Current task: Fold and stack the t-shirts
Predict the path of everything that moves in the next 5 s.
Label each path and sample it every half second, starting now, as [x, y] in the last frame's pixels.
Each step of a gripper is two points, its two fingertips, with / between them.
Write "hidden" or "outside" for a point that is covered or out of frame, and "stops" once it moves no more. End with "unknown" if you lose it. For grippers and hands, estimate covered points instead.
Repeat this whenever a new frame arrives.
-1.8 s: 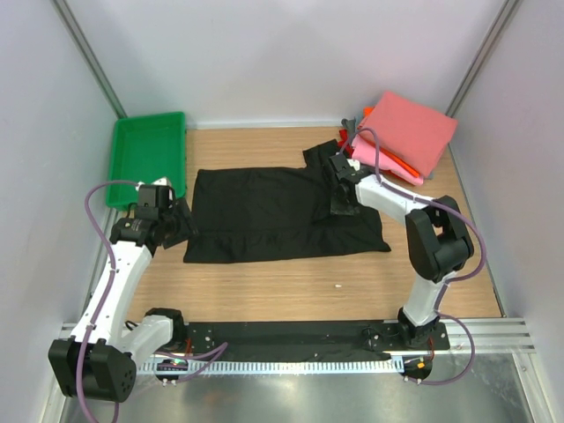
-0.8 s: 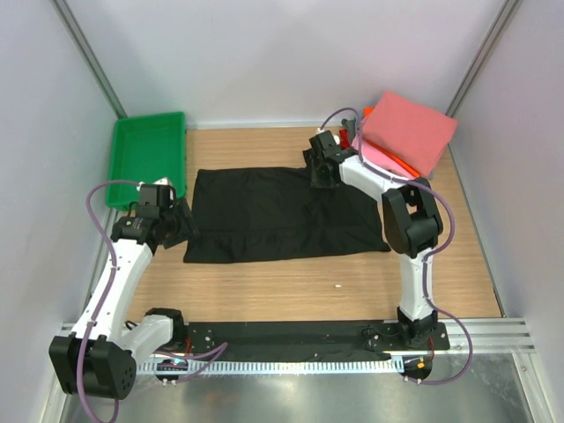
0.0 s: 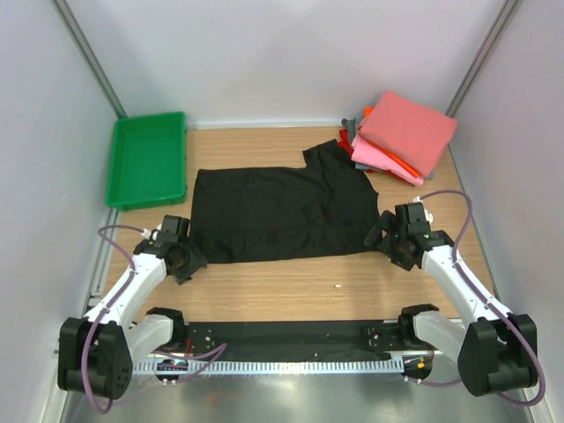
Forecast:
black t-shirt: [287, 211] [287, 211] [287, 211] [287, 215] [283, 223] [281, 228] stops
robot's left gripper: [192, 276]/[203, 266] [187, 269]/[200, 257] [190, 260]/[190, 259] [185, 257]/[185, 257] [185, 267]/[185, 267] [171, 288]/[187, 266] [169, 255]/[192, 241] [172, 244]/[196, 233] stops
robot's right gripper: [367, 242]/[392, 260] [367, 237]/[387, 254] [373, 242]/[377, 244] [377, 250]/[381, 253] [374, 262]/[380, 267] [373, 262]/[389, 275] [336, 170]/[355, 181] [318, 141]/[336, 144] [311, 143]/[328, 145] [316, 148]/[316, 148] [331, 156]/[331, 156]

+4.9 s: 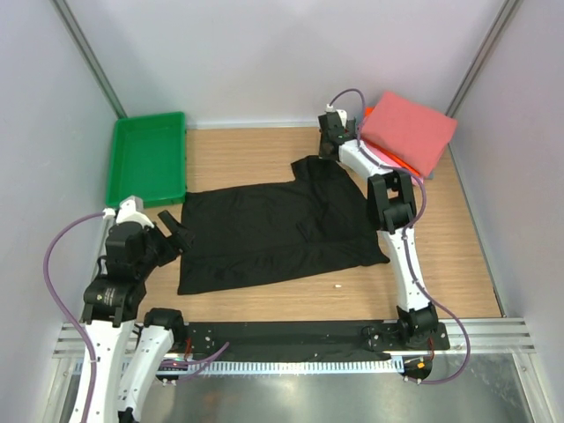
robot's left gripper: [170, 243]/[194, 231] [178, 233]/[201, 220] [195, 202]/[212, 190] [209, 197]/[222, 190] [206, 199]/[217, 193] [208, 193]/[214, 191] [210, 192]/[210, 192] [196, 190]/[196, 190] [191, 216]/[191, 216] [186, 186]/[186, 186] [183, 197]/[183, 197]
robot's right gripper: [328, 154]/[328, 154] [349, 147]/[349, 147] [369, 167]/[369, 167] [376, 186]/[376, 186] [371, 194]/[371, 194] [369, 200]/[369, 200] [362, 179]/[362, 179] [361, 167]/[361, 167] [370, 189]/[370, 189] [369, 186]/[369, 186] [368, 171]/[368, 171]

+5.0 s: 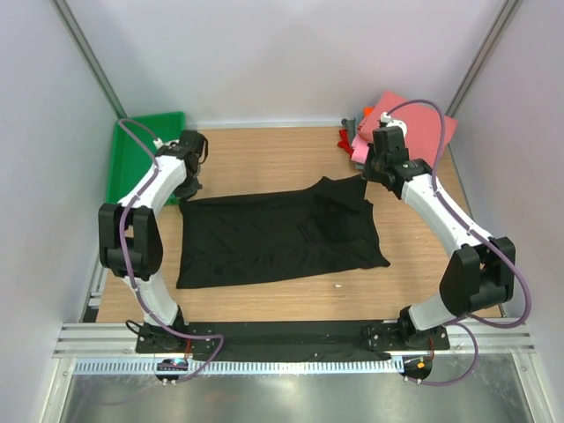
black t-shirt: [283, 234] [283, 242] [284, 245] [285, 246] [285, 246] [285, 239] [287, 230] [287, 237] stops
robot's left gripper: [183, 199]/[183, 199] [182, 217]/[182, 217] [182, 227]/[183, 227] [164, 241]/[185, 232] [190, 235]/[207, 229] [204, 242]/[218, 238] [241, 279]/[256, 277] [267, 337]/[288, 340] [236, 302]/[262, 303] [202, 254]/[230, 253] [204, 246]/[228, 245]
robot's right gripper: [369, 171]/[369, 171] [376, 194]/[376, 194] [379, 205]/[379, 205] [377, 218]/[400, 226] [354, 224]/[373, 231] [338, 210]/[356, 215] [298, 159]/[313, 163] [272, 151]/[287, 155] [277, 133]/[294, 137] [307, 163]/[324, 167] [289, 188]/[303, 189]

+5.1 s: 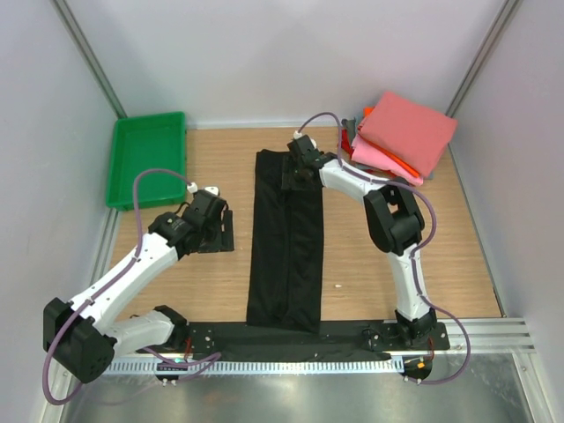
black t-shirt: [287, 241] [286, 231] [285, 222] [285, 222] [285, 222] [285, 222] [285, 222] [284, 224] [281, 211] [280, 201] [279, 195]
robot's left gripper: [205, 246]/[230, 245] [205, 246]/[229, 244] [205, 246]/[229, 244] [218, 261]/[236, 258] [244, 289]/[261, 286] [252, 295]/[268, 291] [260, 295]/[260, 294] [259, 297]/[259, 297] [253, 268]/[253, 268] [247, 227]/[247, 227] [247, 205]/[247, 205]
robot's right gripper: [284, 188]/[299, 189] [281, 179]/[294, 180] [277, 168]/[293, 169] [307, 171]/[327, 174] [331, 270]/[347, 275] [321, 293]/[335, 298] [321, 301]/[323, 301] [321, 293]/[321, 293] [310, 261]/[310, 261] [312, 214]/[312, 214] [312, 201]/[312, 201]

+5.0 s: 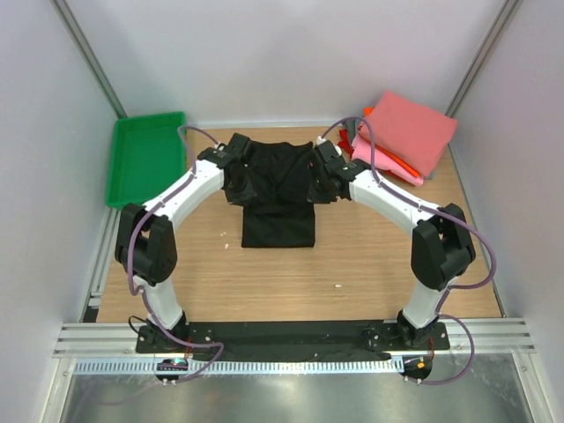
robot's left gripper: [247, 205]/[247, 205] [249, 195]/[249, 195] [236, 190]/[246, 187] [216, 194]/[226, 191] [243, 209]/[248, 208] [250, 194]/[255, 193] [231, 179]/[241, 176] [227, 238]/[247, 230] [233, 244]/[249, 236] [240, 239]/[246, 236] [246, 245]/[246, 245]
robot's right gripper: [312, 201]/[312, 201] [312, 188]/[312, 188] [305, 177]/[319, 178] [324, 186]/[332, 188] [313, 204]/[313, 204] [305, 188]/[305, 188] [314, 175]/[326, 178] [314, 226]/[332, 231] [306, 238]/[321, 243] [306, 236]/[311, 238] [309, 245]/[309, 245]

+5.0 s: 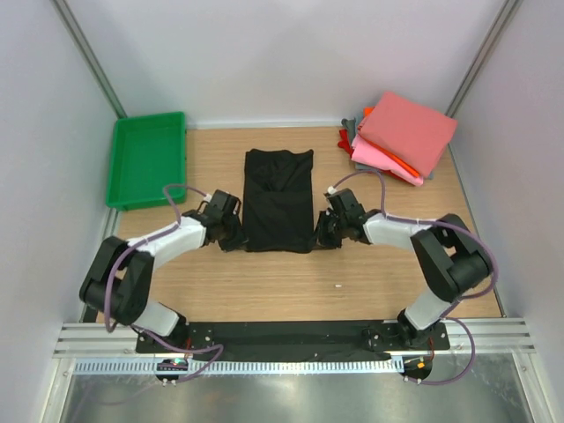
black t-shirt: [279, 202] [279, 234] [280, 232] [279, 229] [281, 215] [280, 212] [280, 211] [280, 211] [281, 209] [290, 199] [302, 184]
robot's left gripper: [247, 247]/[247, 247] [239, 281]/[239, 281] [239, 250]/[239, 250] [235, 229]/[235, 229] [246, 181]/[247, 181] [232, 186]/[247, 182] [212, 221]/[228, 218] [201, 226]/[217, 223] [197, 224]/[213, 222] stops
robot's right gripper: [308, 247]/[309, 247] [314, 276]/[315, 276] [313, 250]/[313, 250] [316, 235]/[316, 235] [314, 189]/[318, 189] [317, 180]/[340, 183] [310, 202]/[334, 208] [301, 198]/[318, 203] [299, 211]/[299, 211] [300, 169]/[300, 169] [314, 132]/[314, 133]

